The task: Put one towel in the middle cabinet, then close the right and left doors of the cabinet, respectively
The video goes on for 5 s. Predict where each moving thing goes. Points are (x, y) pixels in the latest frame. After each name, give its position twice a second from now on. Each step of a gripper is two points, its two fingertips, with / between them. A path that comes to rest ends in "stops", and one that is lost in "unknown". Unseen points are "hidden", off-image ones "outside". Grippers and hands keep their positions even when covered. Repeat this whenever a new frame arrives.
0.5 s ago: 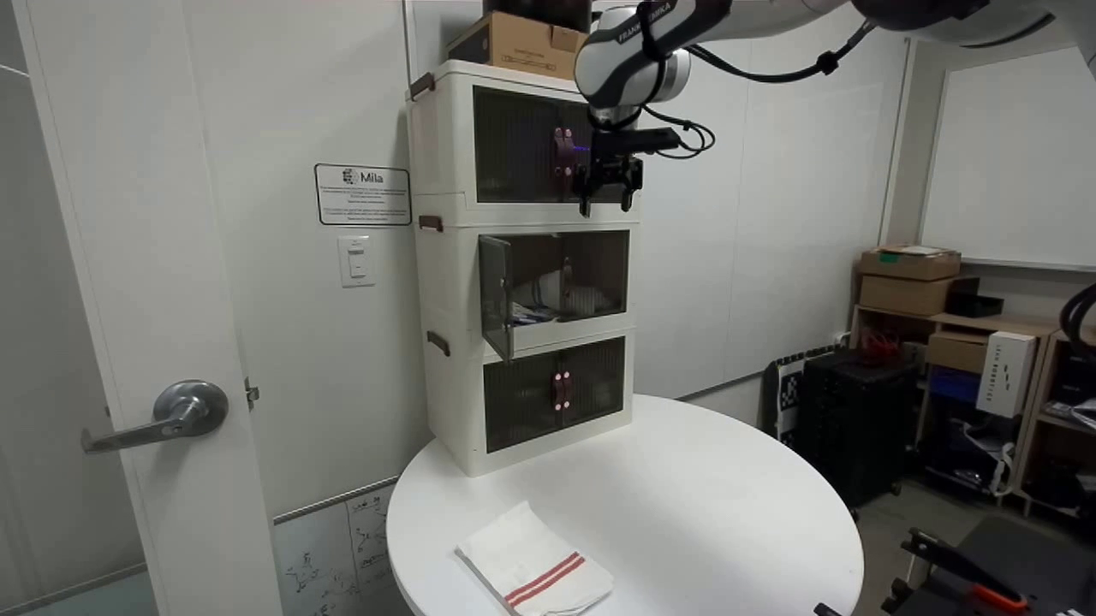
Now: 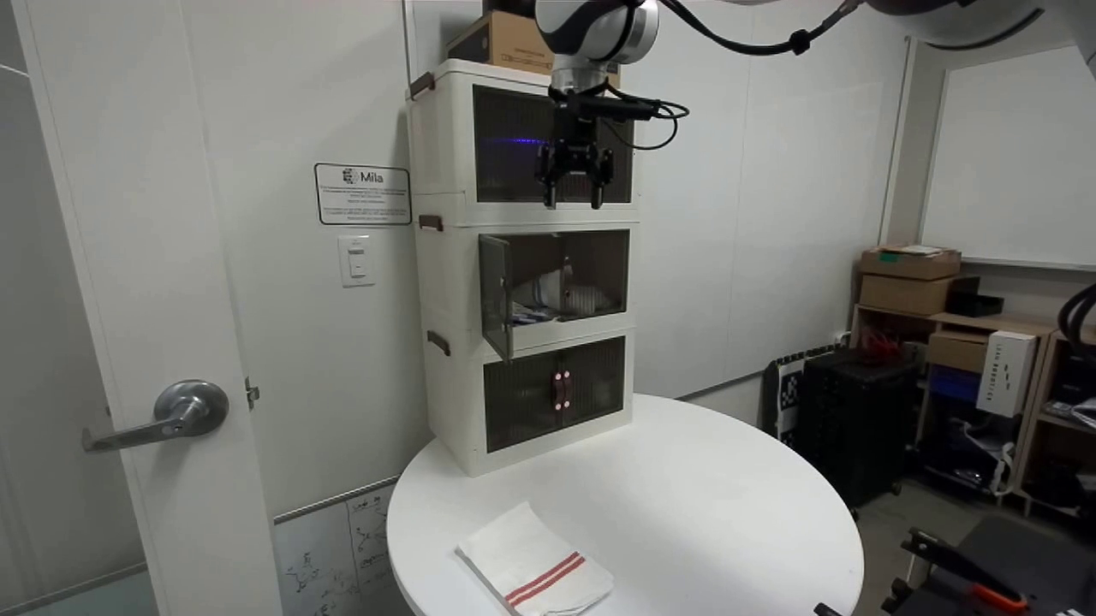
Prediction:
dark translucent cabinet door: (495, 296) (495, 296) (495, 296) (504, 294) (526, 285) stops
gripper: (596, 210)/(554, 212) (562, 229)/(515, 229) (535, 248)/(485, 249) (550, 253)/(506, 265) (575, 230)/(542, 253) (576, 213)/(544, 236) (579, 225)/(545, 245) (580, 247)/(542, 259) (589, 270)/(551, 281) (599, 289)/(562, 299) (597, 313)/(558, 318)

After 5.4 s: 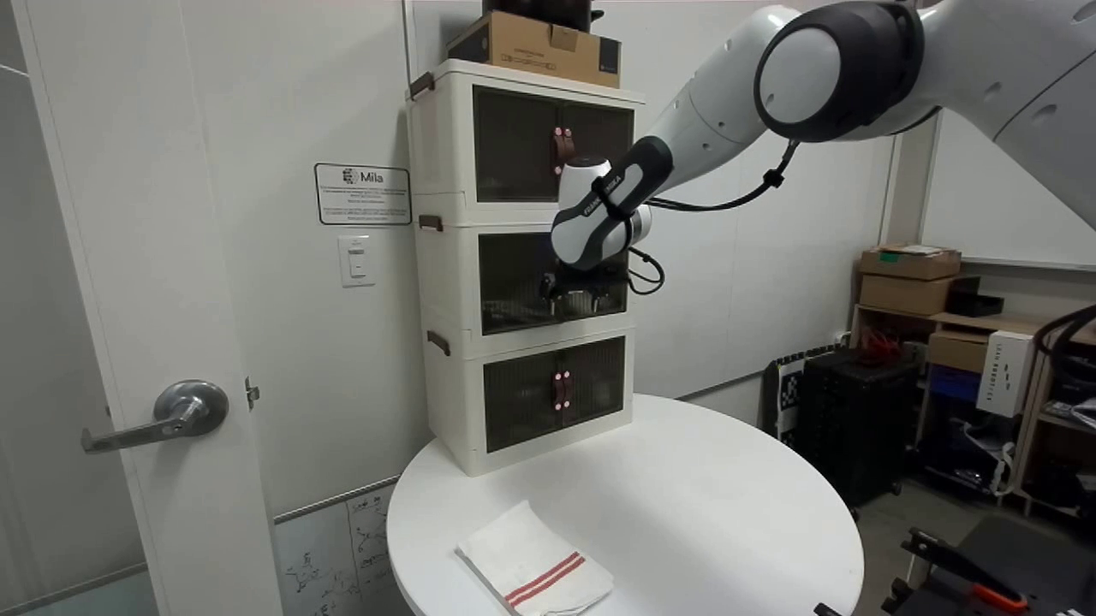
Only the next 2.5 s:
gripper: (592, 309)/(555, 312) (587, 305)/(549, 307) (588, 305)/(550, 307) (608, 286)/(570, 292) (609, 270)/(571, 268) (650, 269)/(614, 275)

